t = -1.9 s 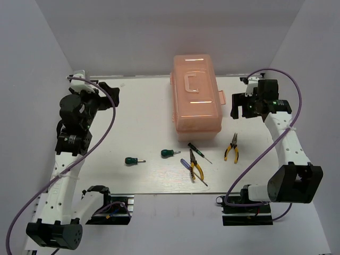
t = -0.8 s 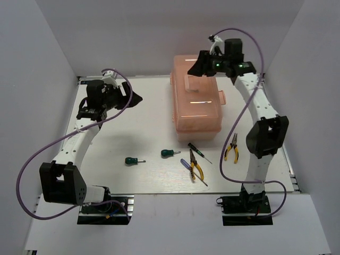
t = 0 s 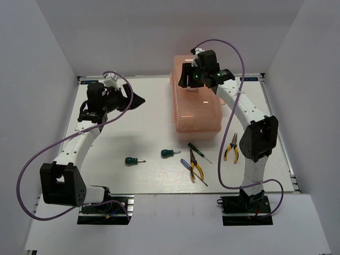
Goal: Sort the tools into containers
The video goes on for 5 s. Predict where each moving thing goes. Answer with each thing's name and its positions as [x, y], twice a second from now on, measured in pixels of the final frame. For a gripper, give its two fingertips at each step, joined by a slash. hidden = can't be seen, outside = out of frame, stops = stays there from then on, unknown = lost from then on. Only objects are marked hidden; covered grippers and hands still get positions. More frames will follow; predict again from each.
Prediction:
pink plastic toolbox: [197, 97] [197, 97] [195, 97] [193, 97] [193, 97] [193, 97] [193, 97] [193, 97] [193, 97] [193, 97] [187, 92]
robot's left gripper: [134, 101]/[144, 100] [136, 100]/[145, 99] [143, 81]/[151, 81] [164, 79]/[170, 78] [177, 74]/[183, 72] [183, 75]/[189, 72] [185, 77]/[190, 73] [186, 80]/[192, 78] [188, 83]/[190, 82] [189, 82]/[191, 81] [177, 79]/[178, 78]
robot's right gripper: [179, 84]/[189, 84] [181, 85]/[191, 85] [179, 83]/[186, 85] [179, 80]/[185, 83] [180, 79]/[186, 82] [180, 79]/[186, 82] [184, 78]/[191, 81] [231, 83]/[240, 84] [220, 100]/[227, 104] [216, 102]/[219, 104] [219, 99]/[220, 100]

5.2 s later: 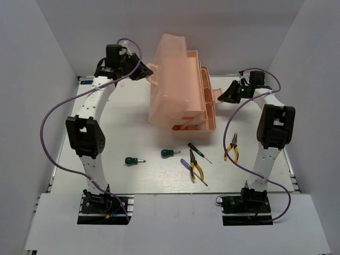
pink plastic toolbox: [183, 89] [174, 92] [171, 94] stops
yellow-handled pliers: [232, 149] [232, 149] [232, 149] [232, 149] [229, 146] [226, 124] [209, 109] [200, 114] [197, 112] stops
thin green-black screwdriver: [199, 152] [199, 152] [199, 152] [199, 152] [199, 152] [199, 152] [199, 152] [200, 152] [208, 149] [214, 147] [214, 147]
blue-handled screwdriver: [193, 172] [193, 172] [193, 172] [193, 172] [193, 172] [193, 172] [193, 172] [192, 172] [188, 172] [187, 169] [186, 168]
robot's left gripper: [150, 74]/[151, 72] [125, 95]/[135, 87] [106, 98]/[110, 94] [121, 99]/[132, 96] [154, 130]/[162, 133] [183, 155]/[191, 162] [186, 165]/[195, 173] [186, 164]/[195, 171] [192, 165]/[196, 168] [180, 164]/[190, 171] [195, 158]/[201, 163]
robot's right gripper: [220, 99]/[220, 100] [223, 95]/[230, 101] [238, 115]/[239, 115] [234, 159]/[243, 157] [240, 160]/[240, 160] [242, 138]/[242, 138] [226, 109]/[227, 109] [207, 110]/[216, 107] [213, 116]/[222, 114] [214, 120]/[224, 118] [216, 126]/[225, 124]

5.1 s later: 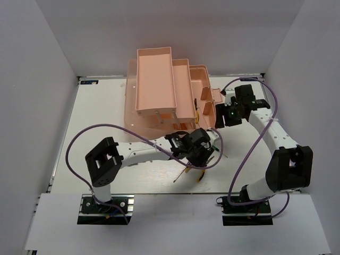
yellow-handled long-nose pliers: [200, 167] [200, 167] [200, 167] [202, 167] [212, 161] [231, 142] [220, 130] [208, 118] [203, 112] stops
robot's left gripper: [199, 160]/[204, 165] [198, 166]/[202, 171] [204, 163]/[210, 171] [201, 169]/[204, 173] [203, 171]/[204, 173] [224, 144]/[226, 146] [216, 110]/[218, 111] [210, 105]/[216, 107] [217, 96]/[217, 96] [166, 149]/[176, 156] [168, 157]/[178, 164]
robot's right gripper: [216, 127]/[226, 125] [219, 129]/[229, 127] [220, 130]/[230, 129] [225, 129]/[236, 128] [230, 128]/[240, 128] [249, 118]/[249, 118] [258, 117]/[258, 117] [256, 119]/[256, 119] [235, 126]/[236, 126] [216, 155]/[224, 147] [214, 150]/[220, 145]

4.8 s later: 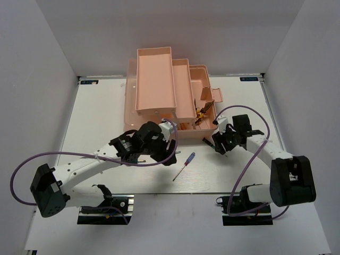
thin green-black screwdriver: [214, 147] [214, 147] [213, 153] [201, 105] [182, 101] hidden hidden hidden hidden hidden hidden
blue-handled screwdriver: [184, 166] [184, 166] [184, 166] [184, 166] [184, 166] [184, 166] [184, 168] hidden hidden [183, 99] [185, 98]
robot's left gripper: [166, 155]/[176, 161] [169, 156]/[179, 163] [155, 160]/[166, 165] [163, 163]/[172, 168] [176, 161]/[186, 168] [184, 159]/[192, 165] [193, 158]/[195, 160] [205, 91]/[208, 92] [185, 84]/[188, 84] [189, 80]/[189, 80] [121, 135]/[134, 133]
robot's right gripper: [216, 150]/[223, 144] [215, 151]/[218, 148] [217, 156]/[217, 156] [205, 111]/[205, 111] [181, 93]/[187, 94] [206, 101]/[213, 101] [228, 119]/[228, 119] [236, 131]/[236, 131] [231, 135]/[232, 135] [205, 147]/[207, 138] [182, 158]/[179, 145]

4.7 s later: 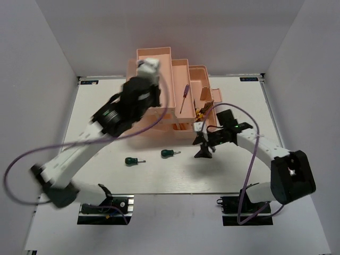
stubby green screwdriver: [169, 153] [169, 153] [170, 155] [164, 131] [152, 90] [147, 83] [143, 83] [142, 83] hidden [143, 83] [141, 83]
stubby green screwdriver: [134, 161] [134, 161] [134, 161] [134, 161] [134, 161] [134, 161] [130, 148] [126, 137] hidden [167, 78] [163, 78]
robot's left gripper: [156, 89]/[160, 90] [118, 153]/[132, 151] [119, 161]/[133, 157] [125, 164]/[141, 157] [128, 170]/[141, 158] [126, 170]/[138, 156] [129, 164]/[132, 160] [124, 121]/[128, 118] [155, 79]/[161, 78] [144, 76]/[144, 76] [113, 150]/[124, 142]
robot's right gripper: [194, 156]/[193, 144] [176, 156]/[173, 143] [169, 156]/[168, 153] [167, 141]/[166, 136] [144, 83]/[147, 78] [162, 100]/[168, 91] [181, 112]/[187, 102] [195, 119]/[195, 119] [194, 136]/[197, 129] [180, 141]/[180, 130] [151, 135]/[150, 124]

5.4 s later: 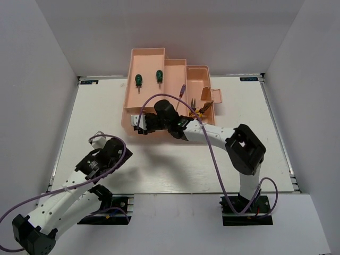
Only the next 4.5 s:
pink plastic toolbox: [168, 95] [167, 95] [167, 95] [170, 97] [173, 100] [176, 101] [183, 96] [192, 94] [197, 98] [197, 97]
yellow-handled long-nose pliers: [202, 112] [201, 112] [201, 112] [207, 111] [212, 112] [212, 114] [211, 115] [210, 115] hidden hidden
blue-handled screwdriver: [180, 97] [173, 97] [173, 97] [174, 97] hidden hidden hidden hidden hidden hidden
stubby green screwdriver: [139, 83] [130, 84] [130, 84] [142, 86] [158, 92] [166, 96] [172, 91] [183, 92] [192, 97] [191, 97]
stubby green screwdriver: [159, 78] [137, 83] [138, 83] [149, 84] [166, 89] [173, 93] [179, 89] [192, 92] [203, 98] [202, 97]
robot's left gripper: [118, 162]/[129, 152] [120, 166]/[128, 154] [121, 166]/[128, 154] [139, 166]/[144, 155] [147, 144]/[150, 136] [147, 127]/[150, 120] [149, 100]/[153, 93] [166, 85]/[169, 81] [178, 97]/[184, 93] [157, 117]/[165, 114]
robot's right gripper: [136, 127]/[136, 121] [143, 134]/[142, 125] [139, 129]/[139, 129] [150, 127]/[150, 127] [164, 138]/[164, 138] [175, 139]/[175, 134] [217, 104]/[217, 104] [228, 126]/[228, 126] [217, 118]/[217, 118] [217, 113]/[217, 113]

